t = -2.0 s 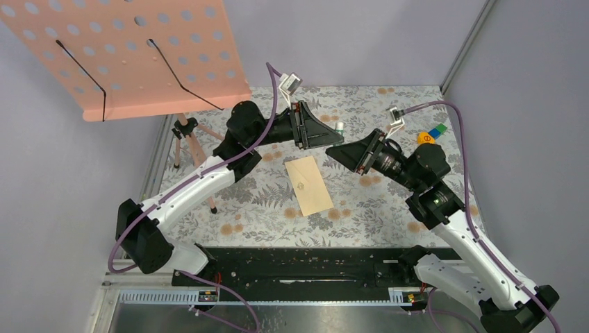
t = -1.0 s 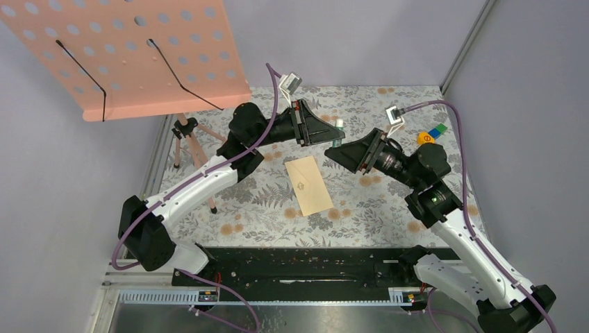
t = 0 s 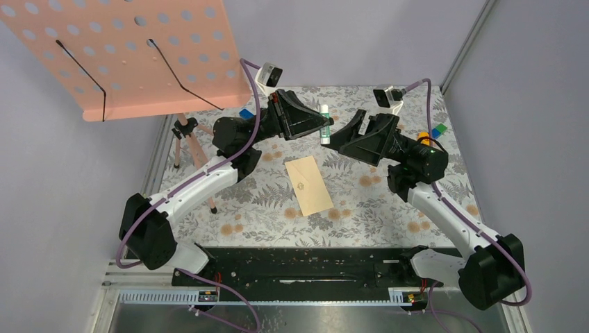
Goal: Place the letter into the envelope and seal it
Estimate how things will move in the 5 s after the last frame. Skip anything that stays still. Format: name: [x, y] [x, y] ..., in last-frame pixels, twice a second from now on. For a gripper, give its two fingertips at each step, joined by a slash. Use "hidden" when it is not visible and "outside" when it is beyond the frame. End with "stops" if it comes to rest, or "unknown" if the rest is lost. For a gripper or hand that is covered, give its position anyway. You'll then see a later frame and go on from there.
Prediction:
green and white glue stick: [325, 124] [324, 125] [328, 126] [332, 127] [333, 128] [330, 133] [323, 139] [325, 139] [327, 138] [326, 130] [323, 129]
robot's left gripper: [332, 118]/[330, 118] [332, 119]/[329, 118] [332, 119]/[331, 119] [339, 123]/[340, 124] [338, 125]/[341, 125] [337, 127]/[337, 129] [331, 133]/[328, 136] [336, 131]/[333, 134] [336, 131]/[333, 134] [332, 122]/[332, 125] [329, 123]/[332, 125]
robot's right gripper: [339, 148]/[323, 141] [323, 145]/[316, 142] [318, 142]/[317, 142] [322, 143]/[325, 142] [325, 143]/[333, 141] [340, 159]/[347, 147] [340, 152]/[327, 143] [337, 162]/[321, 152] [323, 158]/[319, 155] [315, 147]/[316, 144] [314, 143]/[318, 142]

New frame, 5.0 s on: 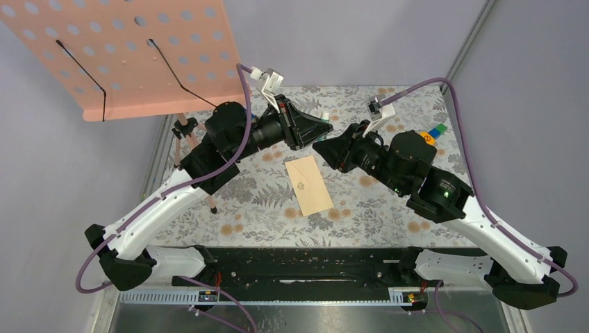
green and white glue stick: [323, 129] [319, 151] [311, 184] [315, 197] [318, 196] stops
robot's left gripper: [329, 123]/[332, 125] [320, 142]/[323, 143] [315, 186]/[318, 188] [320, 196]/[323, 198] [323, 194]/[326, 197] [324, 194]/[326, 196] [325, 192]/[327, 195] stops
robot's right gripper: [314, 143]/[318, 142] [342, 163]/[367, 160] [374, 163]/[393, 172] [376, 153]/[390, 160] [374, 149]/[388, 157] [374, 152]/[385, 158] stops

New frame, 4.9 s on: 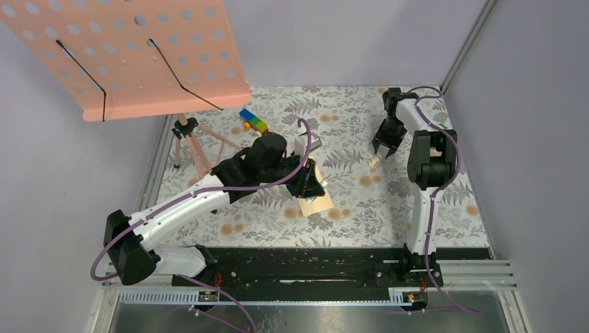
robot's right gripper: [377, 153]/[386, 157] [376, 152]/[387, 156] [377, 144]/[395, 151] [377, 135]/[391, 151] [376, 149]/[384, 164] [377, 149]/[384, 162] [378, 150]/[385, 160] [377, 150]/[385, 161] [376, 148]/[385, 157] [376, 150]/[385, 158] [376, 154]/[385, 162]

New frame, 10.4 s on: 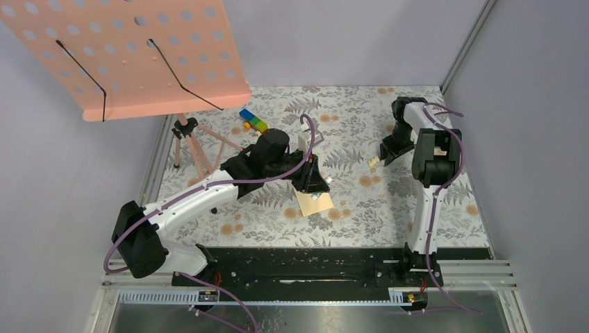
green and white glue stick: [322, 189] [320, 189] [318, 189] [317, 187] [328, 167] [314, 181] [300, 197] stops
small white cap: [383, 162] [381, 155] [370, 146] [358, 140] [338, 136] [347, 161] [356, 187] hidden hidden hidden hidden
robot's left gripper: [327, 186]/[329, 188] [326, 189]/[328, 191] [324, 185]/[325, 188] [323, 184]/[324, 187] [335, 163]/[336, 165] [327, 171]/[329, 173] [302, 196]/[305, 197] stops
robot's right gripper: [383, 162]/[386, 165] [388, 150]/[392, 154] [368, 142]/[371, 146] [356, 135]/[356, 138] [338, 130]/[336, 134] [331, 132]/[332, 136] [353, 190]/[359, 190] [341, 194]/[348, 192] [337, 199]/[349, 196] [338, 193]/[352, 193] [344, 173]/[355, 187]

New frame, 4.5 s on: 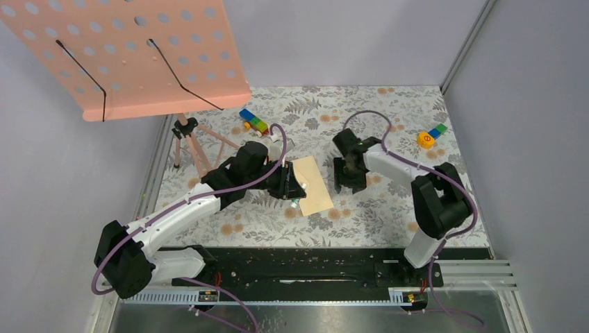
robot's right gripper: [339, 191]/[353, 192] [344, 172]/[354, 186] [350, 160]/[354, 176] [353, 142]/[355, 160] [357, 139]/[357, 156] [358, 134]/[357, 150] [361, 131]/[362, 147] [363, 136]/[366, 153] [366, 139]/[369, 155] [373, 123]/[385, 137] [362, 144]/[378, 139]

